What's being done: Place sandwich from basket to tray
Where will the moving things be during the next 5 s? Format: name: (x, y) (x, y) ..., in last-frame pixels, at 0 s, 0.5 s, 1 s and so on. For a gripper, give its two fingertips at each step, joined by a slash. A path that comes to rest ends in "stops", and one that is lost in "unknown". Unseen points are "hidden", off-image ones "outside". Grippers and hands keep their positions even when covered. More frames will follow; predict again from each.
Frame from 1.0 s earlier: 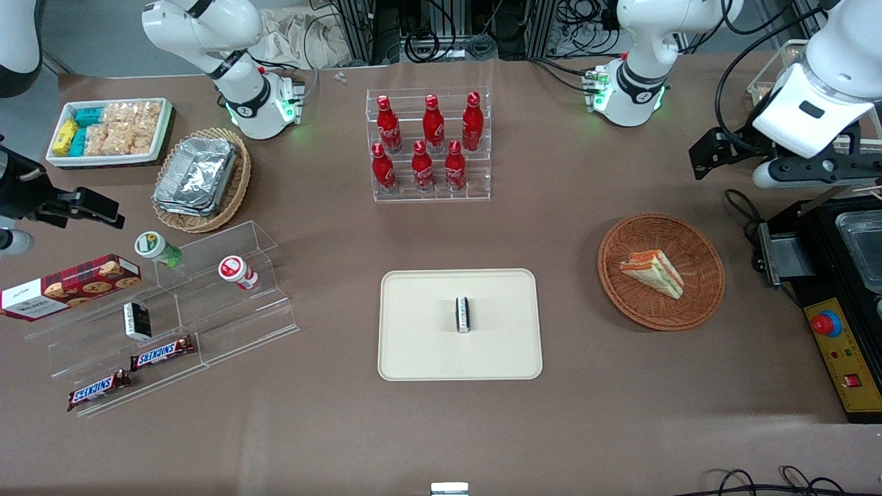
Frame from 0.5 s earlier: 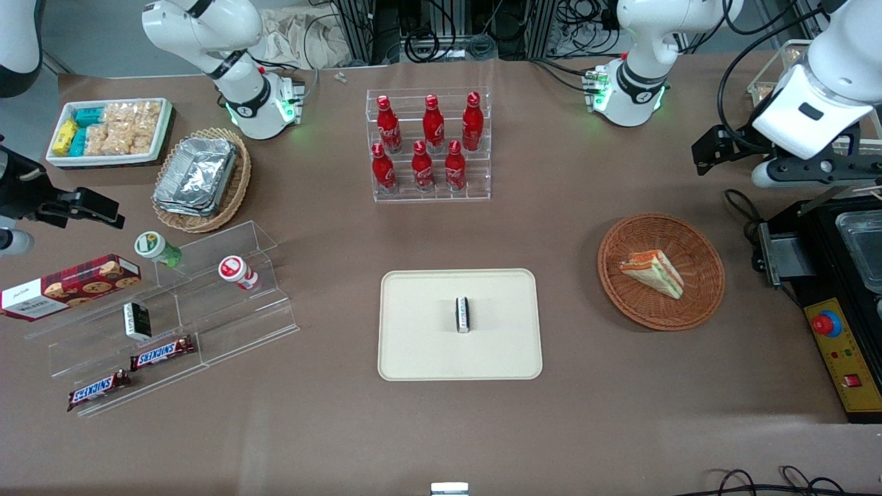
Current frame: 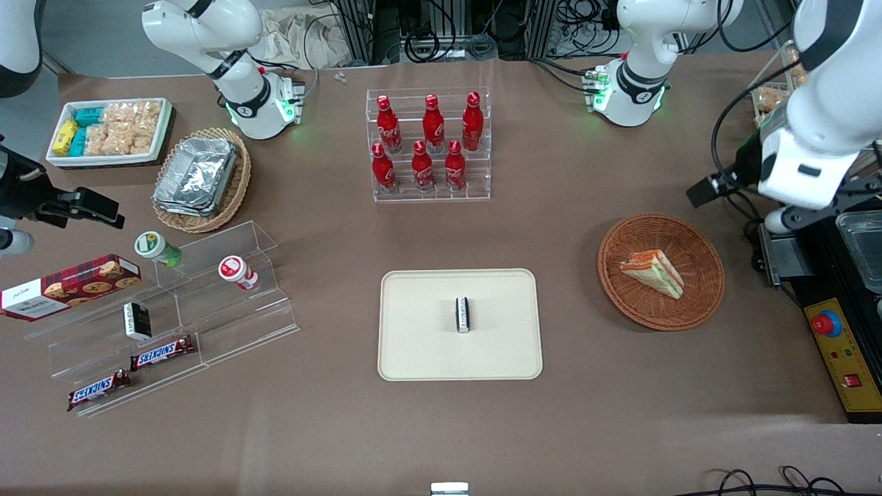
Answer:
wrapped triangular sandwich: (653, 271) (653, 271) (653, 271) (653, 271) (657, 269) (652, 257) (602, 265) (549, 290) (526, 307) (518, 310) (516, 311)
gripper: (695, 206)/(744, 184) (666, 267)/(696, 240) (661, 276)/(683, 247) (648, 280)/(669, 253) (654, 275)/(662, 265) (658, 245)/(666, 242) (595, 244)/(603, 245) (539, 278)/(547, 279) (524, 296)/(532, 298) (512, 302)/(526, 305) (499, 305)/(536, 309)

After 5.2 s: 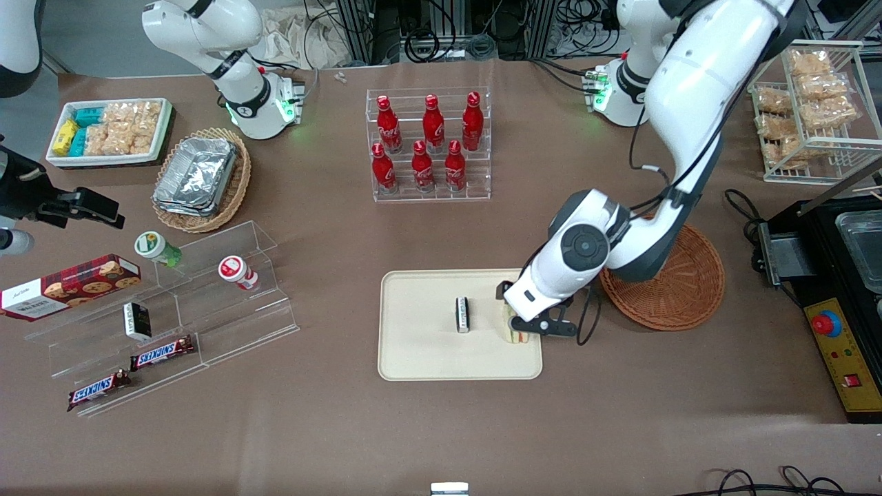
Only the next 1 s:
gripper: (506, 301)/(544, 306) (560, 250)/(608, 256) (699, 186)/(755, 187)

